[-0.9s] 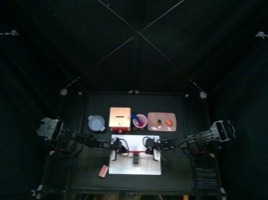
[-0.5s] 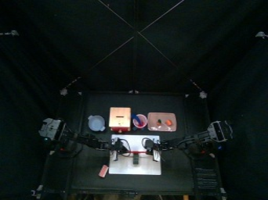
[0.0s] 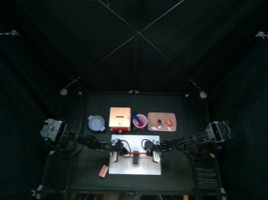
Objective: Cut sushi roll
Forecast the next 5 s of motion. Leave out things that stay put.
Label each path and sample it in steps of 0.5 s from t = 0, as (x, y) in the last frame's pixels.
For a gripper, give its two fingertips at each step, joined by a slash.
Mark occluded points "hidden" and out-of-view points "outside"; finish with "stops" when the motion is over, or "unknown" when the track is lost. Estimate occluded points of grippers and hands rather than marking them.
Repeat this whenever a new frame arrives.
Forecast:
red toy knife: (138, 153) (138, 154) (139, 153) (139, 152) (139, 155) (139, 157) (139, 158) (139, 157) (139, 160) (138, 161) (138, 162)
dark green sushi end piece: (136, 154) (136, 152) (136, 149) stops
robot's left gripper: (129, 152)/(129, 156) (129, 153)/(129, 157) (131, 147)/(130, 151) (131, 149)/(130, 154) (130, 154)/(129, 158) (130, 154)/(129, 158) (130, 154)/(130, 158) (132, 152)/(131, 156) (130, 157)/(129, 161) stops
robot's right gripper: (146, 154)/(146, 153) (146, 155)/(146, 154) (145, 150)/(145, 150) (146, 153)/(146, 153) (146, 158)/(146, 157) (146, 158)/(146, 158) (145, 159)/(145, 158) (145, 157)/(145, 156) (146, 161)/(146, 161) stops

